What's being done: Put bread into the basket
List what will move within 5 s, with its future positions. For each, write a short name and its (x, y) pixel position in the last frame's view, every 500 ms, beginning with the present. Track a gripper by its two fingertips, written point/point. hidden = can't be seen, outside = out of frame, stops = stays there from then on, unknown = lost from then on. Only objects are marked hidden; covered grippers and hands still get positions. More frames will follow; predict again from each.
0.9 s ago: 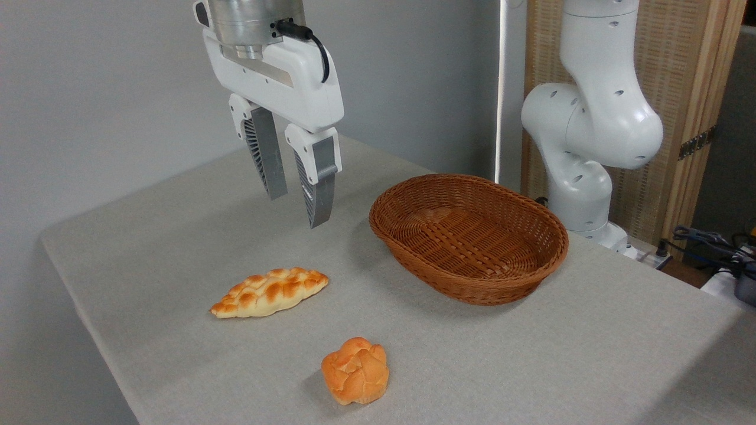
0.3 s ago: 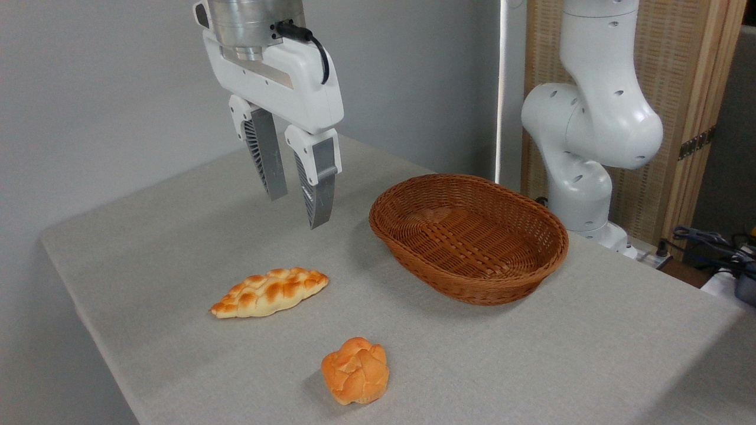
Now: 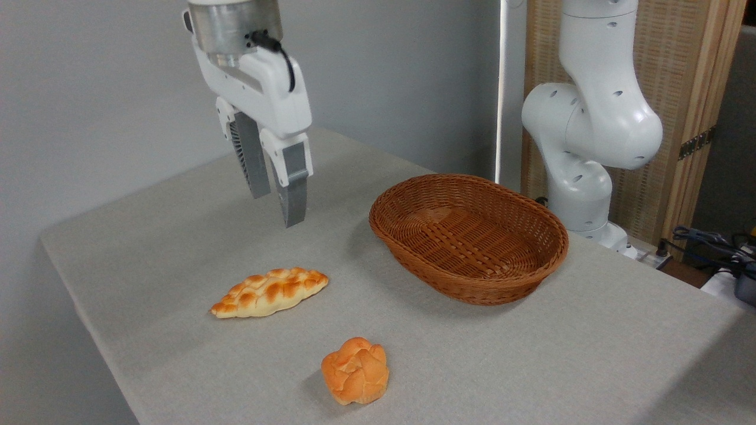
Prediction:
long braided bread loaf: (270, 293) (270, 293) (270, 293) (270, 293) (271, 291) (273, 281) (275, 270) (344, 241) (412, 211) (433, 202) (432, 212)
robot gripper: (262, 195)/(294, 224) (264, 229)/(290, 259) (266, 255)/(285, 286) (266, 278)/(283, 305) (268, 284)/(280, 304) (272, 275)/(282, 290) (276, 267)/(283, 275) (345, 238)/(353, 246) (414, 210)/(422, 216) (435, 200)/(443, 206) (421, 196)/(442, 210)

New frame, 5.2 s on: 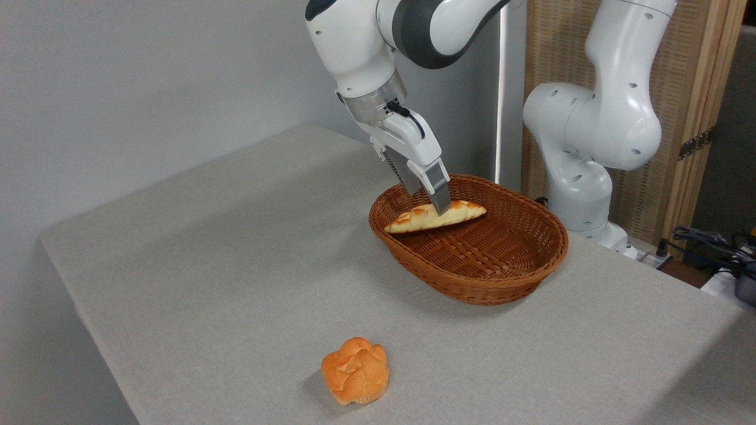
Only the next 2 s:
robot gripper: (415, 192)/(444, 212) (372, 176)/(399, 198) (306, 166)/(337, 195) (281, 177)/(315, 208) (289, 191)/(327, 221)

